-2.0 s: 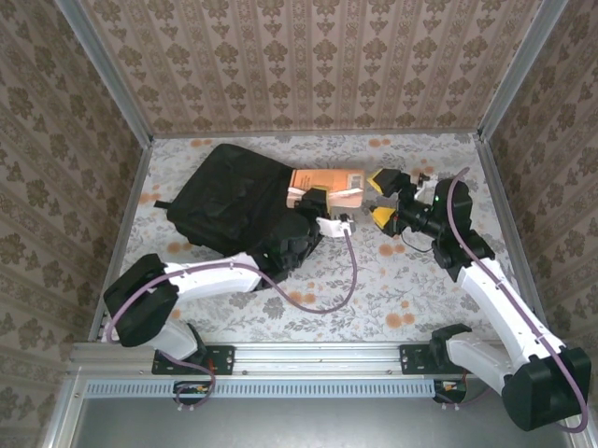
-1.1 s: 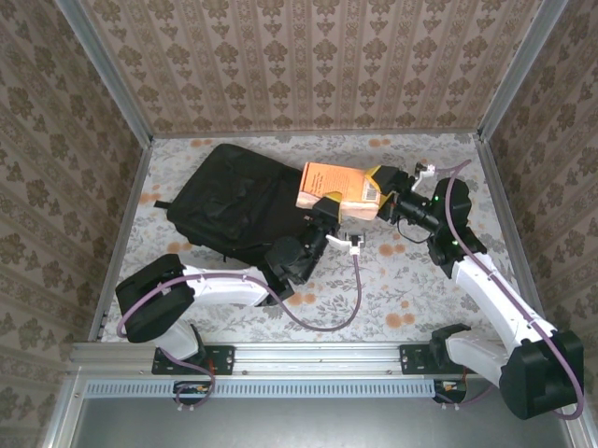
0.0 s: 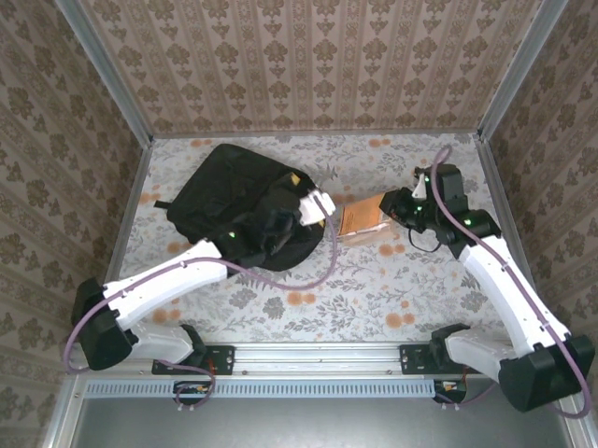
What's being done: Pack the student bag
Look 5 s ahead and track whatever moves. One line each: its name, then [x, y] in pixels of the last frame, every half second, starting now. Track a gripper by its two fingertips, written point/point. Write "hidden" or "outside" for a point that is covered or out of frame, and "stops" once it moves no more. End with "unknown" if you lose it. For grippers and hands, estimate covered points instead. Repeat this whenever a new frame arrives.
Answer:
orange paperback book: [365, 218] [376, 246] [374, 248] [373, 250] [370, 249] [353, 229] [320, 213] [292, 210] [271, 216] [259, 217] [261, 217]
black backpack: [245, 207] [245, 207] [245, 207] [245, 207] [248, 208] [254, 211] [255, 212] [256, 213] stops
robot's left gripper: [298, 182]/[317, 213] [289, 191]/[317, 210] [295, 211]/[319, 231] [298, 222]/[308, 230] [301, 218]/[302, 218] [274, 186]/[275, 186] [269, 180]/[269, 181] [265, 177]/[266, 177] [268, 180]/[269, 180] [260, 178]/[261, 178] [259, 182]/[260, 182]
robot's right gripper: [381, 203]/[386, 206] [384, 223]/[390, 226] [383, 227]/[389, 230] [380, 227]/[386, 230] [381, 229]/[386, 231] [369, 214]/[373, 217] [339, 189]/[341, 193] [313, 200]/[316, 205] [284, 201]/[287, 205] [261, 201]/[273, 213] [285, 199]/[302, 209]

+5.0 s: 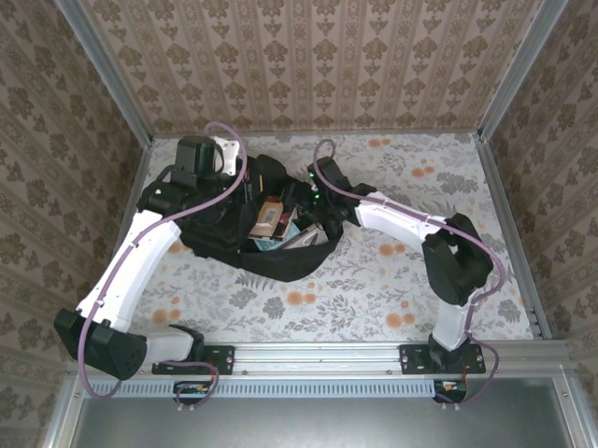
black backpack: [258, 217] [260, 220] [261, 219] [261, 218] [268, 217] [301, 210] [312, 206] stops
robot's left gripper: [260, 182]/[260, 182] [287, 198]/[290, 199] [278, 203]/[297, 204] [196, 254]/[220, 235] [212, 256]/[233, 234] [255, 207]/[278, 192] [249, 212]/[272, 201] [245, 222]/[267, 220] [247, 221]/[266, 217] [261, 228]/[272, 225] [267, 230]/[267, 230]
robot's right gripper: [286, 199]/[303, 209] [324, 184]/[339, 195] [331, 182]/[346, 194] [312, 186]/[328, 194] [320, 200]/[321, 201] [360, 217]/[364, 220] [367, 209]/[381, 215] [338, 201]/[352, 202] [317, 209]/[329, 210] [315, 206]/[326, 208] [313, 205]/[324, 207]

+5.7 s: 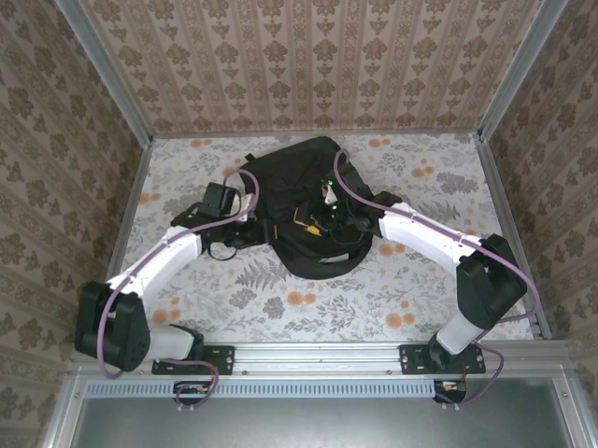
robot's left gripper: [261, 239]/[274, 235] [202, 215]/[222, 208] [199, 222]/[220, 215] [199, 222]/[220, 215] [199, 221]/[220, 214] [198, 220]/[220, 213] [199, 220]/[221, 214] [204, 221]/[230, 212] [240, 216]/[252, 205] [253, 201]/[261, 192] [262, 188]/[262, 188]
robot's right gripper: [296, 220]/[305, 226] [273, 226]/[285, 230] [270, 242]/[285, 248] [267, 245]/[281, 252] [262, 244]/[276, 254] [259, 238]/[270, 245] [262, 235]/[267, 238] [265, 232]/[266, 233] [267, 239]/[268, 239] stops

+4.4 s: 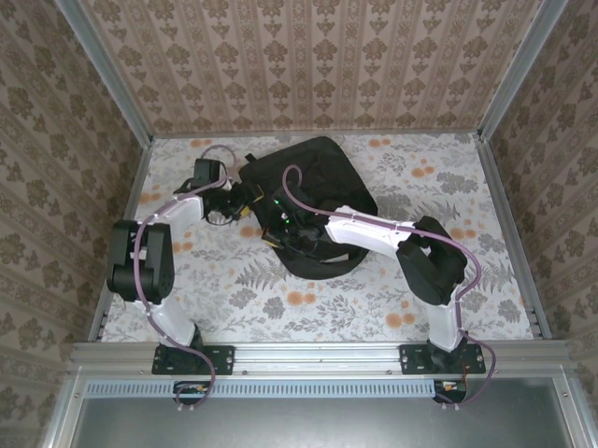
robot's left gripper: [251, 207]/[261, 196] [262, 189]/[262, 189] [259, 187]/[259, 187] [259, 187]/[259, 187] [258, 187]/[258, 187] [256, 191]/[258, 188] [244, 204]/[254, 192] [249, 238]/[256, 229] [255, 240]/[261, 232] [261, 233]/[261, 233] [255, 232]/[255, 232]
robot's right gripper: [266, 239]/[266, 239] [267, 240]/[267, 240] [268, 241]/[269, 241] [276, 248]/[277, 248] [287, 259]/[288, 260] [297, 261]/[297, 261] [287, 258]/[288, 259] [262, 254]/[263, 254] [260, 256]/[260, 256] [267, 265]/[268, 265] [277, 269]/[277, 269]

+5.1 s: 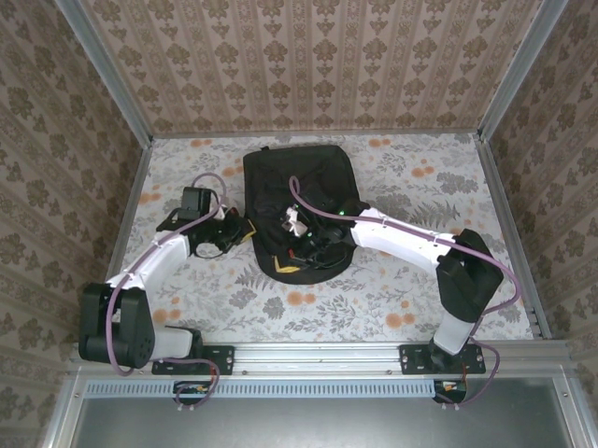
robot's left gripper: [253, 230]/[253, 230] [250, 225]/[250, 225] [236, 208]/[241, 203] [227, 228]/[235, 221] [242, 234]/[247, 228] [235, 234]/[244, 226] [234, 235]/[243, 227] [247, 233]/[247, 233] [247, 233]/[247, 233] [246, 235]/[246, 235] [246, 229]/[246, 229]
robot's right gripper: [278, 270]/[278, 270] [283, 267]/[284, 267] [264, 253]/[265, 253] [237, 240]/[237, 241] [239, 247]/[239, 247] [243, 245]/[243, 245] [252, 250]/[252, 250] [251, 249]/[252, 250] [266, 260]/[266, 260] [271, 261]/[272, 261] [271, 256]/[271, 256]

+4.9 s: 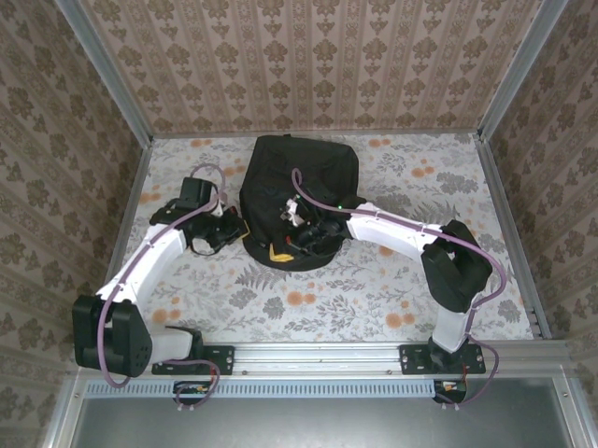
black backpack: [299, 202] [298, 201] [297, 202] [297, 203] [298, 206] [299, 207] [297, 205] [295, 205] [293, 204] [289, 202] [285, 201]
robot's left gripper: [246, 232]/[246, 232] [243, 228]/[243, 228] [242, 231]/[242, 231] [245, 238]/[247, 237] [252, 248]/[258, 244] [258, 251]/[262, 248] [251, 245]/[251, 245] [245, 244]/[245, 244] [241, 241]/[241, 241] [229, 230]/[229, 230] [212, 230]/[222, 222]
robot's right gripper: [272, 258]/[272, 258] [272, 255]/[273, 255] [278, 254]/[278, 254] [272, 254]/[272, 254] [272, 255]/[273, 256] [273, 257]/[273, 257] [276, 261]/[277, 261] [282, 261]/[283, 261] [283, 259]/[283, 260] [256, 247]/[257, 247] [236, 234]/[236, 234]

